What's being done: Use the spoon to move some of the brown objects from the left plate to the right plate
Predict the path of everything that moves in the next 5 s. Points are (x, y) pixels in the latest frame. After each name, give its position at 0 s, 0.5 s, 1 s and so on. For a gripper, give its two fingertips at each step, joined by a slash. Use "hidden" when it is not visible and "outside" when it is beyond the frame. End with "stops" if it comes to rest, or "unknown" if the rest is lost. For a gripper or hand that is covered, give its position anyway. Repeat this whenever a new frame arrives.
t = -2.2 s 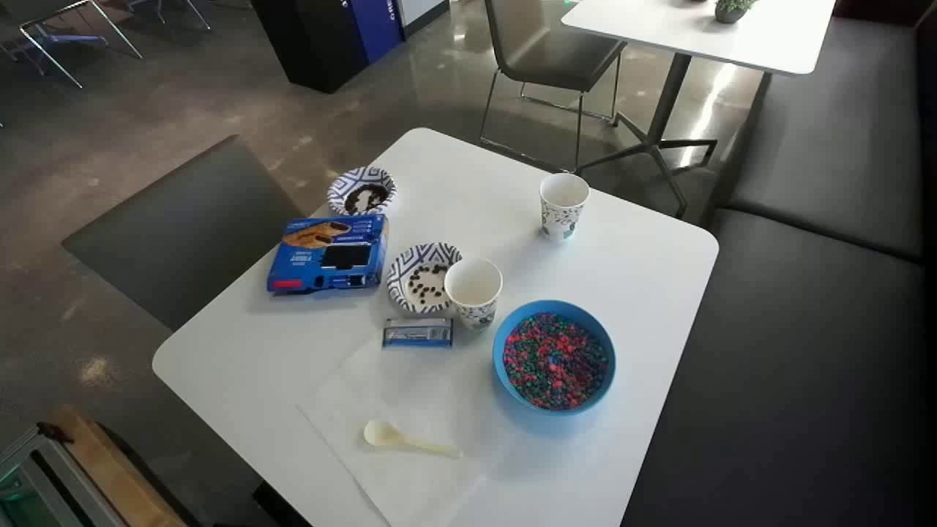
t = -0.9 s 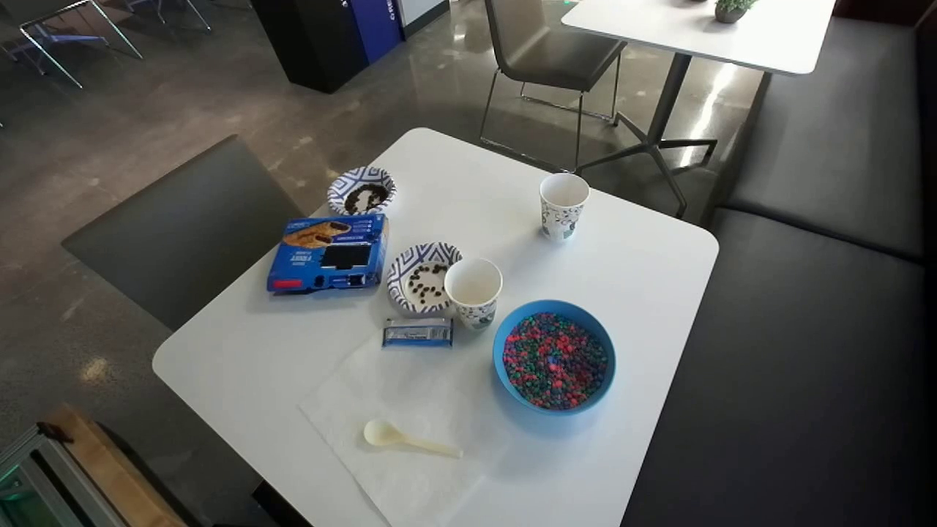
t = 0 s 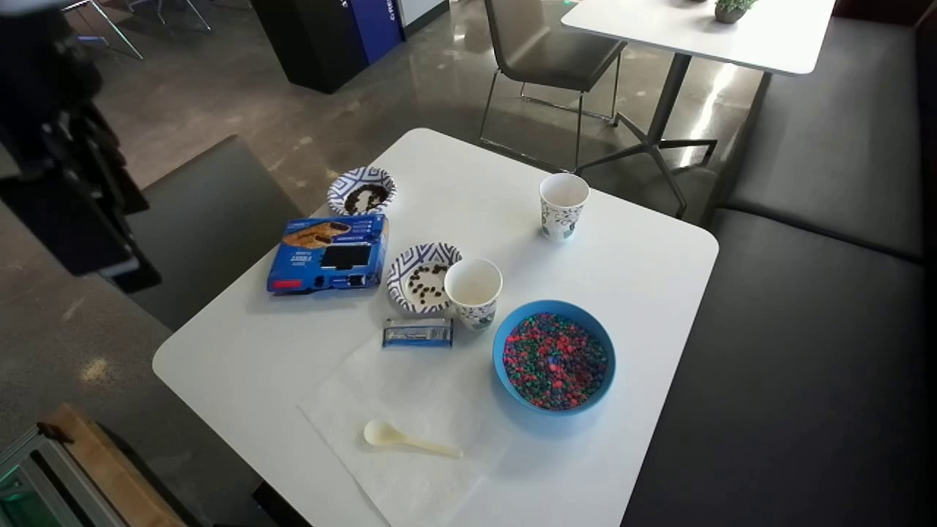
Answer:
cream plastic spoon: (406, 439) (406, 439) (406, 439) hidden hidden hidden hidden hidden hidden hidden (322, 360)
gripper: (148, 285)/(138, 216) (257, 400)/(260, 308) (324, 466)/(333, 376) (330, 477)/(339, 390) (341, 482)/(351, 398) (367, 479)/(379, 402) (393, 474)/(405, 406) (404, 460)/(410, 431) (411, 451)/(413, 441) (400, 440)/(402, 430) (354, 384)/(355, 375)

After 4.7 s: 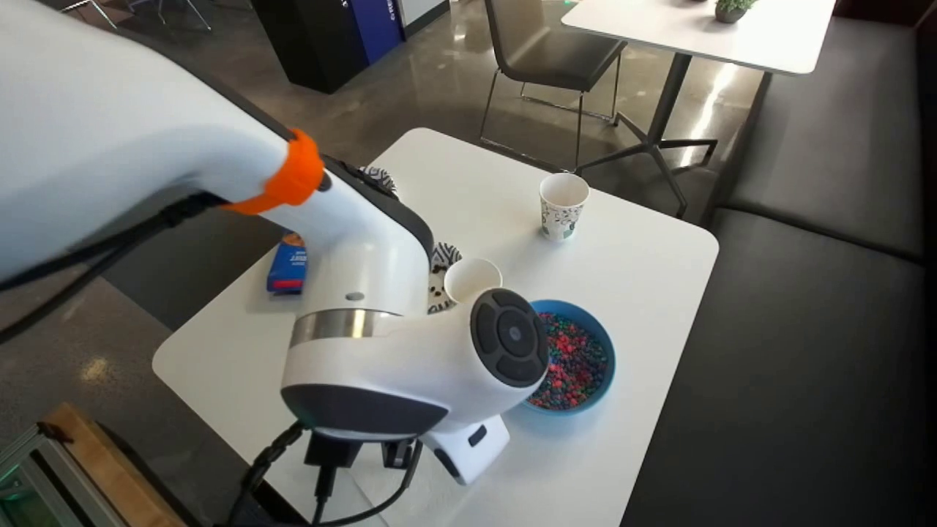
cream plastic spoon: hidden (322, 355) (311, 292) (296, 284) (297, 256) (315, 214) (344, 177) (355, 165) (363, 167) (367, 172) (372, 177)
gripper: (387, 427)/(389, 418) (334, 360)/(334, 351) (306, 298)/(303, 291) (312, 277)/(308, 271) (311, 254)/(306, 249) (328, 194)/(321, 193) (349, 163)/(343, 163) (357, 150)/(350, 151) (365, 152)/(359, 152) (370, 153)/(364, 154) (375, 157)/(369, 158)

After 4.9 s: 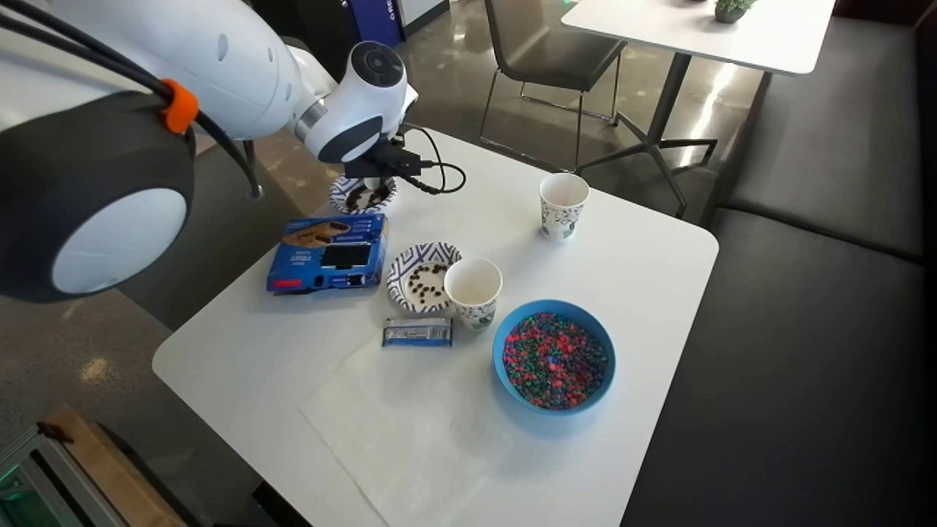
cream plastic spoon: (372, 177) (373, 180) (375, 179) (377, 179) (380, 180) (385, 181) (389, 185) (389, 193) stops
blue-patterned paper plate with many brown pieces: (363, 193) (364, 195) (365, 195) (365, 195) (368, 193) (373, 192) (384, 192) (391, 195) (395, 197) (399, 199) (403, 201)
small cluster of brown pieces: (376, 195) (378, 196) (378, 196) (379, 196) (383, 199) (388, 200) (394, 202) (396, 208) (399, 210) stops
gripper: (374, 157)/(369, 157) (376, 161)/(371, 161) (375, 161)/(369, 161) (377, 162)/(371, 162) (380, 168)/(374, 169) (385, 172)/(379, 173) (389, 177)/(384, 179) (390, 185)/(385, 187) (388, 193)/(383, 196) stops

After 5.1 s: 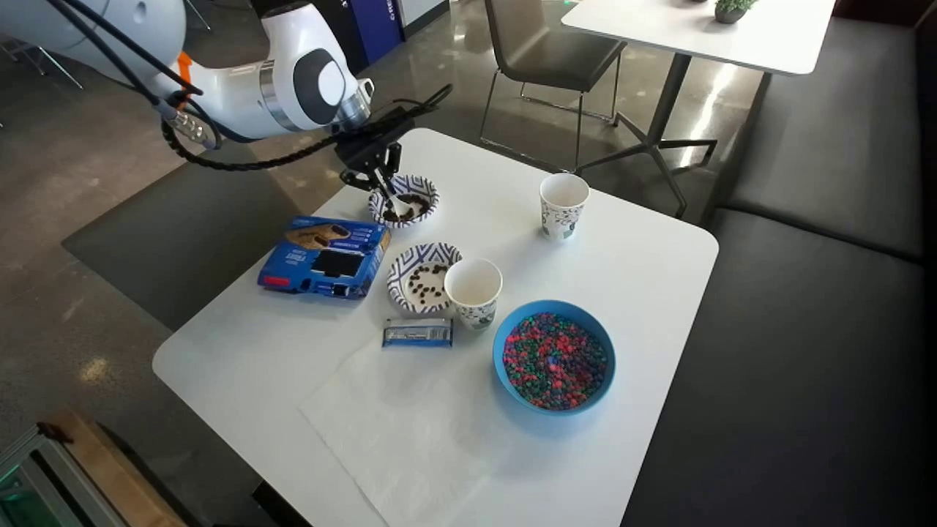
cream plastic spoon: (394, 198) (392, 193) (389, 192) (392, 195) (401, 208) (410, 221) (412, 223) (418, 225) (432, 229) stops
small cluster of brown pieces: (404, 212) (404, 209) (402, 207) (404, 210) (411, 225) (418, 239) (420, 241) (428, 242) (442, 245) stops
gripper: (393, 192)/(388, 196) (392, 187)/(387, 191) (387, 189)/(382, 193) (391, 187)/(386, 191) (406, 200)/(400, 204) (411, 213)/(404, 216) (413, 213)/(407, 216) (419, 213)/(413, 216) (434, 216)/(428, 220) stops

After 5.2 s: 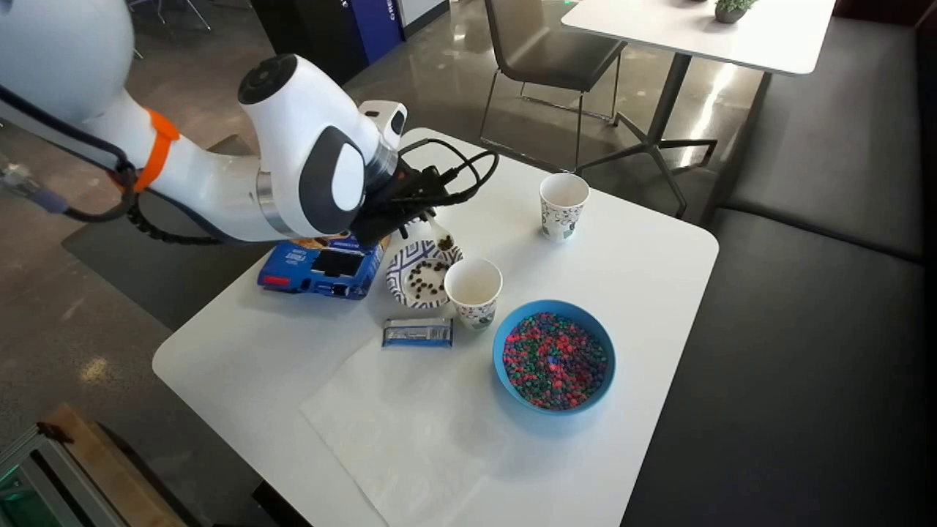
cream plastic spoon: (435, 231) (414, 234) (413, 225) (413, 228) (412, 242) (391, 272) (391, 306) (410, 334) (413, 349) (416, 370) (417, 408)
small cluster of brown pieces: (445, 243) (426, 247) (426, 265) (424, 267) (423, 268) (423, 268) hidden hidden hidden hidden (423, 268)
gripper: (431, 213)/(425, 216) (407, 212)/(401, 216) (398, 199)/(393, 203) (401, 199)/(395, 203) (403, 219)/(397, 223) (381, 255)/(374, 259) (397, 287)/(390, 290) (414, 323)/(406, 325) (414, 321)/(406, 323) (415, 349)/(407, 352) (413, 390)/(405, 395)

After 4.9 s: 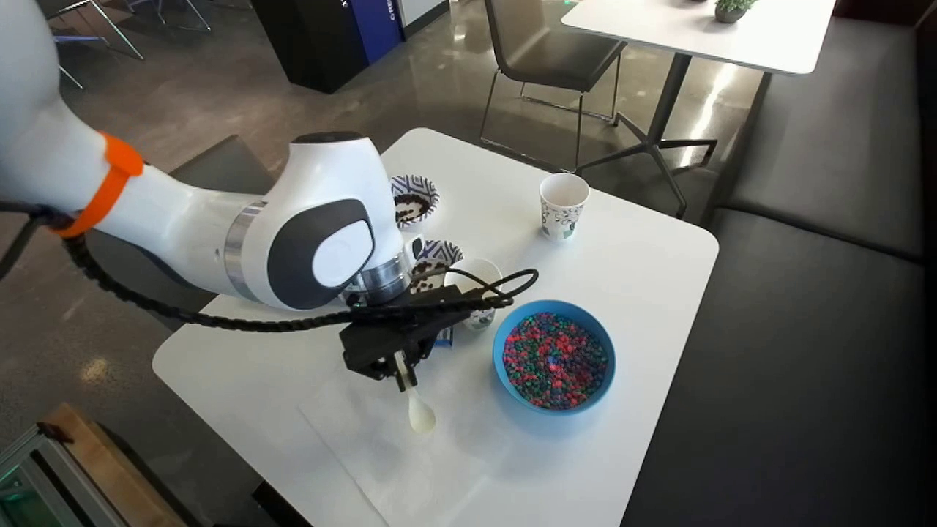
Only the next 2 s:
cream plastic spoon: (416, 403) (420, 421) (422, 431) stops
gripper: (412, 381)/(404, 385) (417, 404)/(409, 409) (417, 411)/(410, 415) (422, 398)/(396, 413) (403, 365)/(341, 379)

